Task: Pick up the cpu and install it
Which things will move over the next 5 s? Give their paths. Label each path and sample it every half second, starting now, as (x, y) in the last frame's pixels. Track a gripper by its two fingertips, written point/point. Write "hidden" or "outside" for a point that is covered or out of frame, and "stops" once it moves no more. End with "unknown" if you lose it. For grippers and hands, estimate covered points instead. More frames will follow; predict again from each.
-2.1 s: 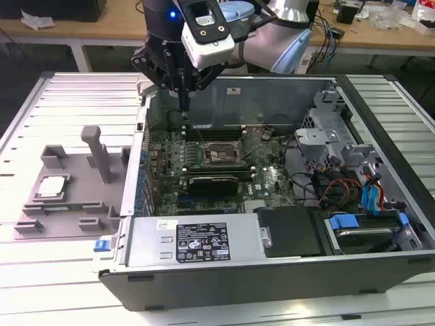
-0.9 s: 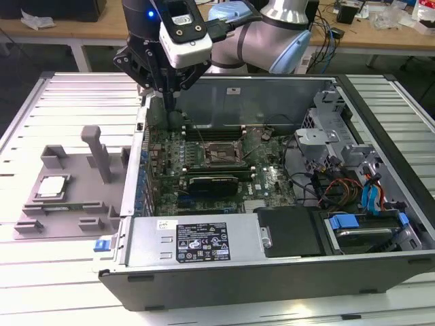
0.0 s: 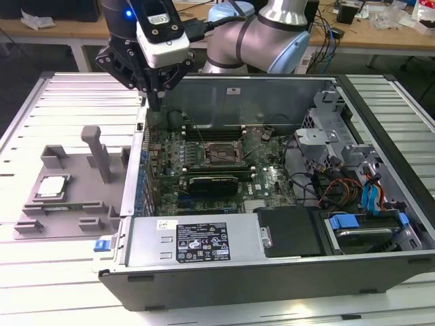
gripper: (160, 111)/(159, 111) (153, 111)/(152, 111) (147, 111)/(146, 111) (141, 112)/(140, 112) (135, 112)/(135, 112) (126, 112)/(126, 112) (121, 112)/(121, 112) (113, 112)/(113, 112) (105, 112)/(105, 112) (95, 112)/(95, 112) (85, 112)/(85, 112)

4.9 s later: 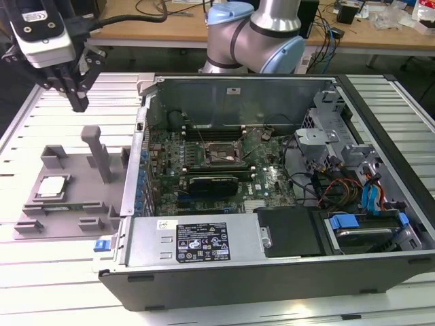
gripper: (88, 112)/(88, 112) (73, 113)/(73, 113) (60, 113)/(59, 113) (52, 115)/(51, 115) (50, 122)/(49, 122) (51, 131)/(51, 131) (54, 136)/(53, 136) (55, 140)/(54, 140) (53, 143)/(53, 143) stops

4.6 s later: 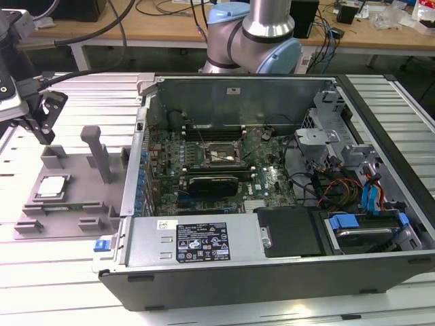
gripper: (52, 144)/(52, 144) (52, 144)/(52, 144) (52, 145)/(52, 145) (47, 147)/(46, 147) (45, 148)/(45, 148) (44, 149)/(44, 149) (43, 150)/(42, 150) (40, 150)/(40, 150) (40, 155)/(40, 155) (43, 160)/(43, 160) (45, 164)/(45, 164)

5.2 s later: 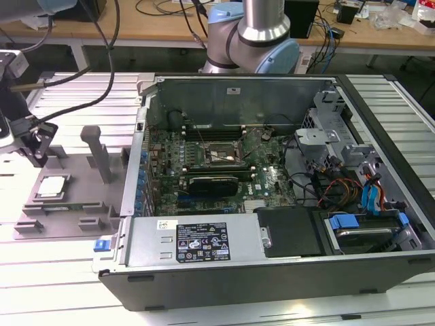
gripper: (45, 166)/(45, 166) (46, 169)/(46, 169) (47, 172)/(47, 172) (48, 175)/(48, 175) (50, 179)/(50, 179) (52, 183)/(51, 183) (53, 185)/(52, 185) (53, 186)/(52, 186) (60, 186)/(46, 186) (66, 185)/(38, 185) (69, 188)/(38, 188)

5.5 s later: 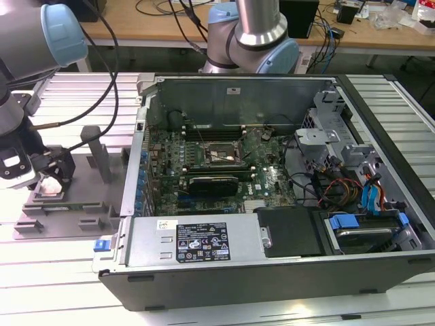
silver square CPU: (52, 185) (52, 185) (52, 185) (52, 185) (52, 185) (51, 185) (51, 184) (50, 183) (48, 181) (46, 179) (44, 175)
gripper: (70, 188)/(39, 189) (71, 187)/(40, 189) (71, 188)/(41, 190) (72, 188)/(41, 191) (70, 189)/(43, 191) (70, 189)/(43, 191) (68, 189)/(45, 191) (67, 188)/(45, 190) (66, 186)/(43, 188) (64, 183)/(41, 185) (62, 180)/(39, 182)

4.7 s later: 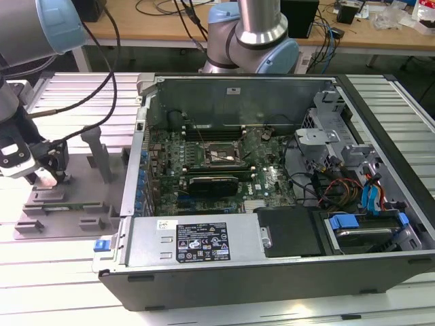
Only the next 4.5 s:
silver square CPU: (46, 178) (42, 173) (39, 168) (35, 163) (31, 158) (27, 153) (24, 148) (20, 144) (16, 137) (12, 131)
gripper: (64, 182)/(40, 184) (61, 178)/(37, 180) (59, 174)/(34, 176) (54, 166)/(28, 168) (50, 162)/(25, 163) (48, 158)/(22, 160) (46, 154)/(19, 156) (43, 150)/(16, 151) (39, 145)/(12, 146) (36, 139)/(8, 141)

